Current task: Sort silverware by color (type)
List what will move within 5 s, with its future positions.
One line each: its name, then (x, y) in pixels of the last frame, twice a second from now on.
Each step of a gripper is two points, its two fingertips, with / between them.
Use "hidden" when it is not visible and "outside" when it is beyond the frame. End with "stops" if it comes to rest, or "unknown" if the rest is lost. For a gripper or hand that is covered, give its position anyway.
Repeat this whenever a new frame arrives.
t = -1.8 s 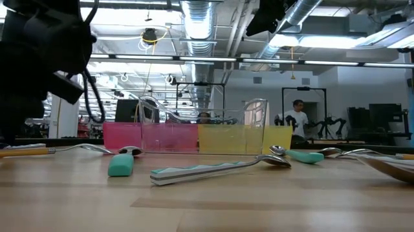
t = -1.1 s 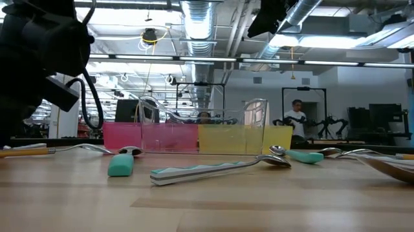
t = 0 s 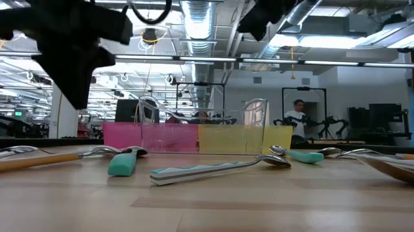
white-handled spoon: (47, 153) (47, 153) (47, 153) (50, 153) (57, 153) (64, 150) (72, 125) (90, 52) (87, 10) hidden hidden
green-handled spoon: (126, 161) (126, 161) (126, 161) (127, 162) (129, 165) (134, 168) (146, 170) stops
robot's left gripper: (79, 105)/(79, 105) (79, 54)/(78, 54) (58, 99)/(50, 96) (63, 135)/(55, 140) (53, 161)/(51, 167) (48, 162)/(48, 162) (70, 123)/(70, 123) (101, 41)/(101, 40) outside outside outside
robot's right gripper: (239, 25)/(236, 32) (225, 24)/(221, 30) (222, 22)/(218, 31) (221, 24)/(218, 34) (222, 25)/(219, 35) (222, 25)/(219, 35) (220, 22)/(218, 33) (210, 0)/(208, 11) outside outside outside

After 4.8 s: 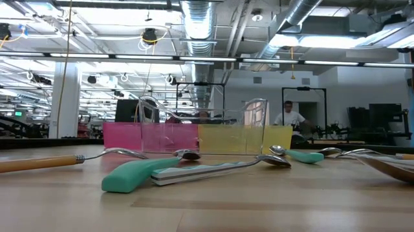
white-handled spoon: hidden hidden hidden hidden (116, 1) (119, 1) (121, 2) (134, 5) (148, 9) (168, 29) (190, 46)
robot's left gripper: outside outside outside outside outside outside outside outside (151, 24)/(136, 5) (130, 28)/(122, 14) (124, 32)/(116, 19)
robot's right gripper: outside outside outside outside outside outside outside outside outside outside (176, 23)/(177, 24)

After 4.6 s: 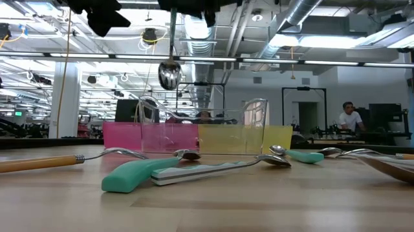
white-handled spoon: (172, 34) (195, 49) (201, 66) (197, 81) (199, 97) (195, 105) (194, 112) (201, 116) (202, 123) (205, 148) (205, 148)
robot's left gripper: (128, 25)/(120, 11) (123, 36)/(116, 25) (123, 36)/(117, 26) (123, 38)/(117, 28) (123, 38)/(117, 28) (122, 39)/(117, 29) (122, 39)/(117, 29) (122, 39)/(117, 29) (122, 40)/(116, 30) (122, 40)/(116, 30) (116, 25)/(109, 13)
robot's right gripper: (161, 2)/(162, 5) (180, 30)/(182, 31) (186, 51)/(188, 52) (182, 72)/(184, 73) (180, 89)/(182, 89) (181, 90)/(182, 91) (179, 107)/(180, 107) (177, 108)/(179, 108) (176, 108)/(179, 108) (175, 101)/(179, 102) (211, 49)/(212, 52)

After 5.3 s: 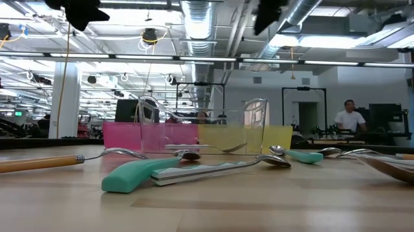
wooden-handled spoon: (387, 155) (387, 155) (387, 155) (387, 155) (387, 155) (387, 155) (388, 155) (386, 154) (361, 134) (311, 110) (276, 89)
robot's left gripper: (109, 20)/(100, 7) (108, 36)/(101, 24) (115, 41)/(108, 28) (117, 46)/(110, 33) stops
robot's right gripper: (254, 31)/(255, 35) (316, 63)/(318, 67) (369, 113)/(374, 114) (371, 119)/(374, 120) (389, 144)/(392, 141) (401, 164)/(402, 161) (396, 164)/(398, 163) (394, 163)/(396, 163) (351, 136)/(353, 136) (296, 105)/(298, 106) (269, 89)/(271, 90)

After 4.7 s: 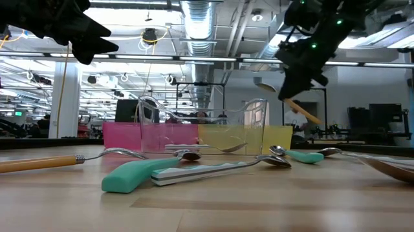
white-handled spoon: (205, 148) (205, 148) (205, 148) (205, 148) (205, 148) (204, 148) (198, 148) (193, 148) stops
wooden-handled spoon: (289, 102) (268, 80) (248, 95) (246, 120) (250, 127) (252, 131) (254, 134) (255, 137) hidden hidden hidden
clear plastic bin: (203, 130) (203, 130) (203, 130) (203, 130) (203, 130) (202, 130) (195, 129) (188, 129) stops
robot's left gripper: (117, 49)/(110, 36) (117, 49)/(110, 36) (117, 49)/(110, 37) (118, 50)/(112, 39) (118, 50)/(112, 39) (118, 50)/(112, 39) (118, 50)/(112, 39) (118, 50)/(112, 39) (116, 58)/(111, 46) (110, 102)/(110, 96) (117, 91)/(117, 88)
robot's right gripper: (280, 99)/(282, 100) (264, 78)/(265, 78) (243, 92)/(245, 92) (241, 119)/(242, 119) (242, 126)/(243, 126) (242, 132)/(242, 133) (242, 141)/(243, 141) (244, 141)/(246, 141) (241, 94)/(243, 95) (247, 40)/(249, 43) (257, 36)/(258, 38)

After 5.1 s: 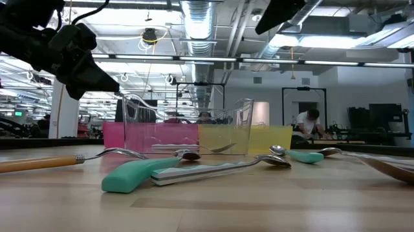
white-handled spoon: (193, 148) (193, 148) (193, 148) (193, 148) (193, 148) (193, 148) (200, 148) (205, 148) stops
clear plastic bin: (188, 129) (188, 129) (188, 129) (188, 129) (188, 129) (188, 129) (195, 129) (201, 129) (203, 129) stops
robot's left gripper: (118, 89)/(118, 87) (118, 87)/(118, 87) (116, 101)/(116, 101) (118, 96)/(118, 96) (120, 96)/(120, 96) (123, 98)/(123, 98) (130, 100)/(130, 100) (139, 104)/(139, 104) (141, 97)/(141, 97) (132, 70)/(132, 70) outside
robot's right gripper: (257, 32)/(258, 33) (262, 22)/(262, 25) (261, 22)/(262, 24) (260, 21)/(261, 24) (257, 27)/(258, 29) (257, 27)/(258, 29) (257, 27)/(258, 29) (259, 27)/(259, 29) (274, 19)/(274, 24) (315, 17)/(315, 24) (329, 42)/(327, 46)

